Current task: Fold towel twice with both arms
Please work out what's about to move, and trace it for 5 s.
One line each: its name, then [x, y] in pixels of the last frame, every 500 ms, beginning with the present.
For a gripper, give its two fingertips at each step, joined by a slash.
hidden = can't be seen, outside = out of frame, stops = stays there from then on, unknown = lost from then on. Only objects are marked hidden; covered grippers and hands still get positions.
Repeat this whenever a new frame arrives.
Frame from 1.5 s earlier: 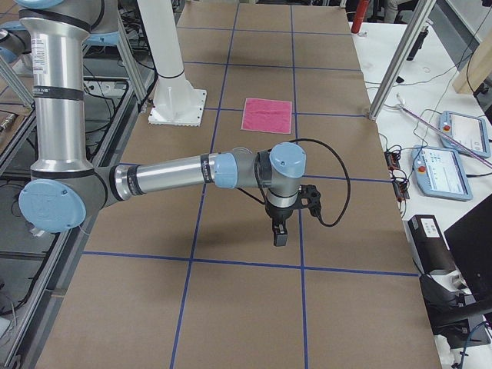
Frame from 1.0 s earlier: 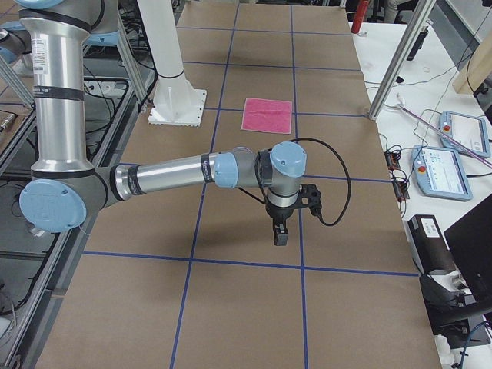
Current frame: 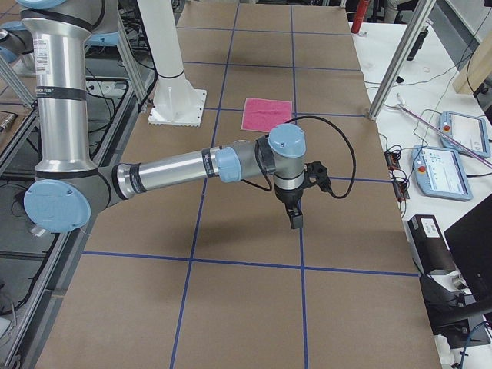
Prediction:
robot's left gripper: outside outside outside/[286, 5] [285, 27]/[282, 31] [273, 48]/[274, 51] [261, 69]/[264, 71] [255, 84]/[259, 87] [254, 94]/[258, 96] [252, 96]/[256, 99] stops
robot's right gripper: [285, 203]/[294, 226] [291, 196]/[301, 219] [291, 166]/[298, 189] [287, 144]/[288, 165] [277, 125]/[271, 144] [272, 117]/[263, 134] [267, 113]/[258, 131] stops

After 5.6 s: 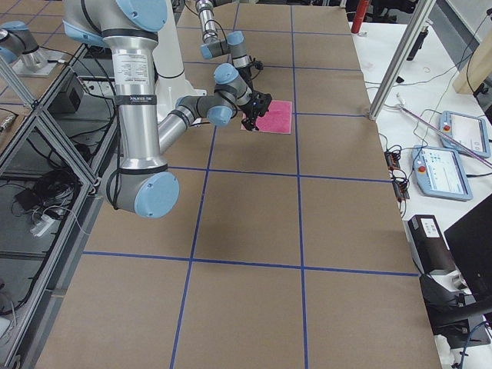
robot's right gripper: [267, 112]/[258, 129] [267, 112]/[258, 129] [267, 112]/[258, 130] [267, 112]/[258, 130] [267, 112]/[258, 130] [266, 112]/[258, 130] [266, 113]/[257, 130] [264, 117]/[256, 133] [263, 119]/[254, 131] [257, 116]/[247, 126] [249, 120]/[241, 128]

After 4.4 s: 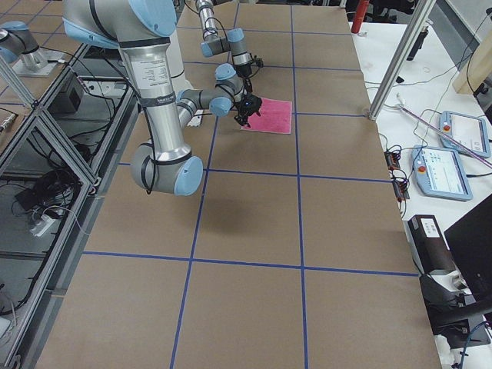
robot's right gripper: [259, 116]/[250, 127] [251, 119]/[242, 127] [247, 122]/[240, 129] [246, 124]/[239, 130] [246, 125]/[239, 131] [245, 125]/[241, 129] [245, 126]/[241, 130] [247, 125]/[241, 131] [246, 125]/[241, 131] [246, 125]/[242, 130] [245, 125]/[243, 126]

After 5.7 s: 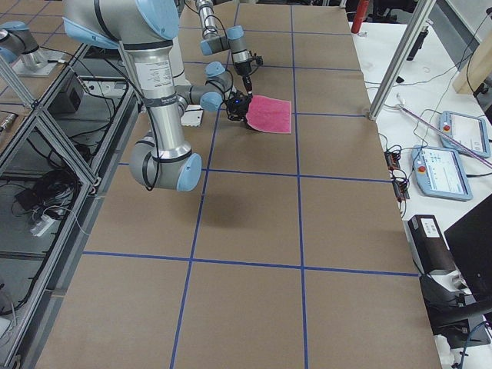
pink and grey towel: [269, 115] [271, 114] [274, 114] [275, 113] [277, 112] [278, 113] stops
robot's left gripper: [251, 98]/[251, 98] [254, 96]/[254, 96] [260, 93]/[260, 93] [267, 91]/[267, 91] [273, 90]/[273, 90] [278, 93]/[278, 93] [281, 94]/[281, 94] [286, 89]/[290, 93] [286, 86]/[291, 91] [280, 88]/[283, 94] [274, 94]/[277, 99]
robot's right gripper: [246, 120]/[246, 120] [251, 117]/[251, 117] [258, 119]/[258, 119] [263, 114]/[263, 115] [269, 114]/[269, 114] [274, 118]/[274, 118] [276, 119]/[276, 119] [289, 112]/[283, 117] [295, 103]/[284, 117] [298, 108]/[291, 123] [302, 116]/[297, 132]

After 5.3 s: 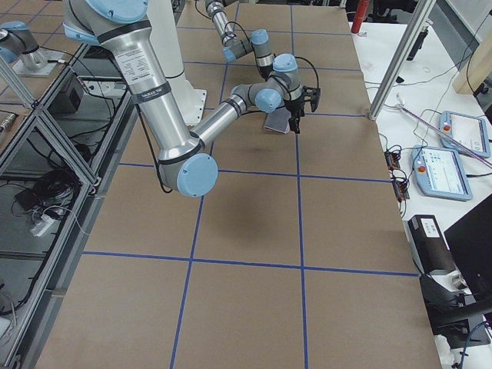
pink and grey towel: [279, 116] [279, 116] [279, 116] [279, 116] [279, 116] [281, 107] [283, 94] [284, 87] [285, 81] [283, 84] [281, 88]
robot's left gripper: [273, 96]/[276, 100] [274, 96]/[278, 99] [274, 96]/[279, 99] [275, 97]/[279, 100] [276, 98]/[278, 99] [280, 95]/[280, 95] [287, 78]/[287, 78] [289, 63]/[289, 63] [288, 64]/[288, 65] [282, 79]/[282, 79] [276, 87]/[276, 87]
robot's right gripper: [302, 117]/[298, 132] [301, 116]/[297, 132] [301, 116]/[297, 132] [301, 116]/[297, 132] [301, 116]/[297, 132] [301, 120]/[297, 136] [303, 134]/[302, 150] [305, 151]/[305, 168] stops

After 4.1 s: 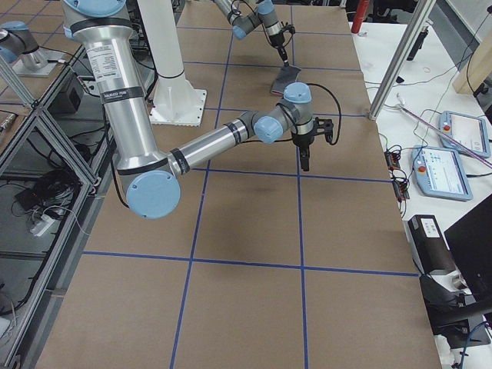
pink and grey towel: [285, 80] [283, 85] [281, 89] stops
robot's left gripper: [287, 67]/[287, 67] [281, 81]/[281, 81] [276, 87]/[276, 87] [276, 85]/[276, 88] [281, 65]/[280, 73] [289, 29]/[285, 39] [289, 1]/[283, 9] outside outside stops
robot's right gripper: [306, 153]/[306, 170] [307, 153]/[307, 170] [307, 153]/[307, 170] [307, 153]/[307, 170] [308, 162]/[310, 181] [298, 201]/[303, 223] [275, 235]/[279, 262] [269, 245]/[271, 274] [273, 242]/[275, 270] stops

